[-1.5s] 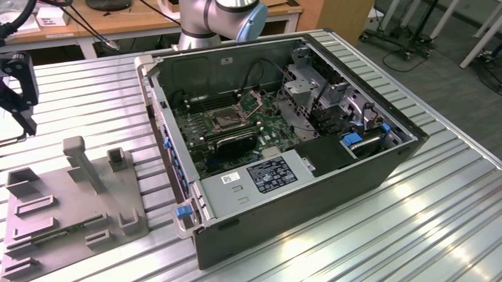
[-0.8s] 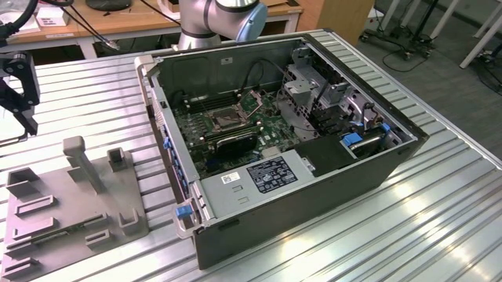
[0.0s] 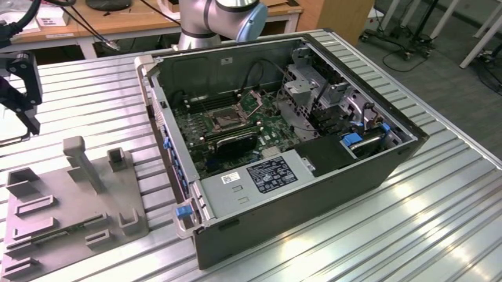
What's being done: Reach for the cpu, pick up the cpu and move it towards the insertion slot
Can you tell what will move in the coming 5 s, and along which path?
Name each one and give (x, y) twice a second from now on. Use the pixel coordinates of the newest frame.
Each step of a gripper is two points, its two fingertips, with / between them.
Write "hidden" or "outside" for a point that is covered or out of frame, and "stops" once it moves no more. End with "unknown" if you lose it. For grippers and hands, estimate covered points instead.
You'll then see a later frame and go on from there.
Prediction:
square silver CPU: (5, 128) (7, 127) (8, 127) (9, 127) (9, 126) (9, 126) (9, 126) (12, 125) (16, 125) stops
gripper: (36, 130)/outside (37, 130)/outside (39, 129)/outside (40, 129)/outside (39, 129)/outside (39, 128)/outside (39, 128)/outside (43, 127)/(3, 138) (46, 127)/(7, 137) stops

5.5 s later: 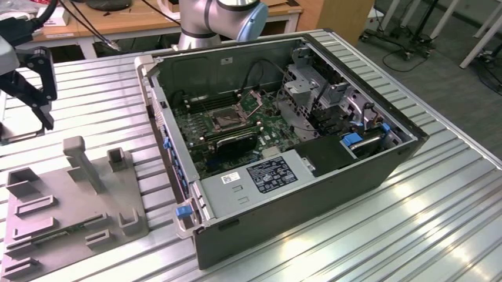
square silver CPU: (21, 124) (24, 124) (27, 124) (29, 123) (32, 123) (35, 122) (37, 122) (40, 122) (43, 121) (46, 121) (48, 121)
gripper: (50, 126)/(11, 136) (53, 125)/(14, 135) (56, 124)/(17, 134) (58, 124)/(20, 134) (60, 123)/(22, 133) (62, 123)/(24, 133) (66, 122)/(28, 132) (70, 121)/(32, 131) (72, 121)/(35, 130) stops

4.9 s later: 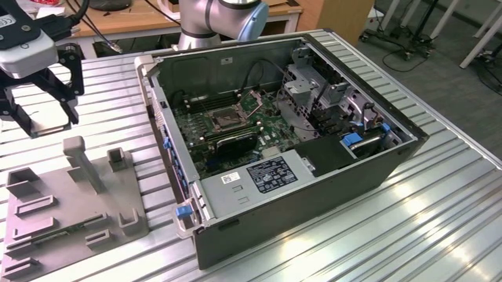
square silver CPU: (48, 121) (50, 120) (51, 120) (53, 119) (55, 119) (58, 119) (61, 118) (64, 118) (67, 117) (71, 116) (75, 115)
gripper: (75, 120)/(38, 130) (76, 120)/(39, 130) (77, 120)/(40, 129) (79, 119)/(42, 129) (81, 119)/(45, 128) (84, 118)/(47, 128) (86, 118)/(50, 127) (89, 117)/(53, 126) (92, 117)/(57, 126) (96, 116)/(61, 125) (100, 115)/(65, 124)

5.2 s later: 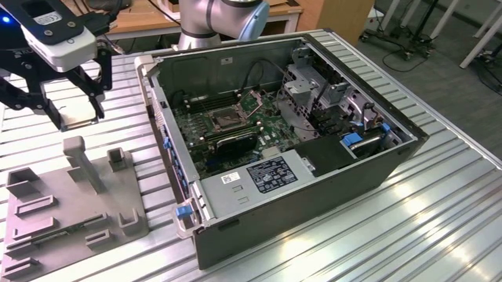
square silver CPU: (77, 114) (79, 114) (84, 113) (87, 112) (90, 111) (93, 111) (95, 111) (99, 110) (102, 109) (106, 109) (109, 108)
gripper: (101, 115)/(66, 124) (103, 114)/(68, 123) (104, 114)/(70, 123) (110, 113)/(76, 122) (112, 112)/(79, 121) (114, 112)/(81, 121) (117, 111)/(84, 120) (120, 111)/(87, 119) (123, 110)/(91, 118) (128, 109)/(96, 117) (130, 109)/(98, 117)

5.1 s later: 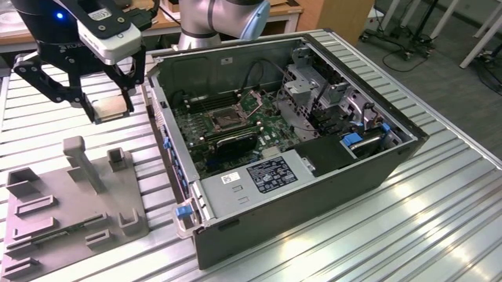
square silver CPU: (110, 108) (114, 107) (118, 106) (121, 106) (124, 106) (128, 104) (132, 104) (136, 103) (138, 102) stops
gripper: (130, 109)/(98, 117) (133, 108)/(101, 116) (136, 107)/(105, 115) (141, 106)/(109, 114) (142, 106)/(111, 114) (147, 105)/(116, 113) (151, 104)/(121, 112) (153, 104)/(122, 112) (157, 103)/(127, 111) stops

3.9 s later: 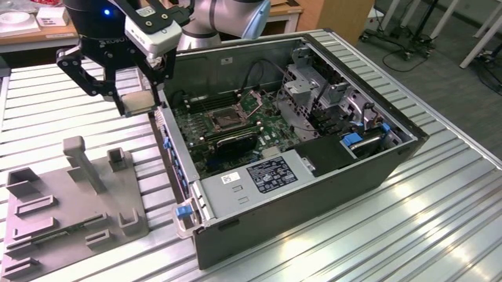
square silver CPU: (138, 102) (139, 102) (140, 101) (141, 101) (142, 101) (144, 101) (146, 100) (149, 100) (151, 99) stops
gripper: (156, 103)/(126, 111) (157, 103)/(128, 110) (158, 103)/(128, 110) (158, 103)/(129, 110) (159, 103)/(130, 110) (161, 102)/(132, 110) (164, 102)/(134, 109) (167, 101)/(138, 108) (168, 101)/(139, 108) (169, 100)/(140, 108) (172, 100)/(143, 107)

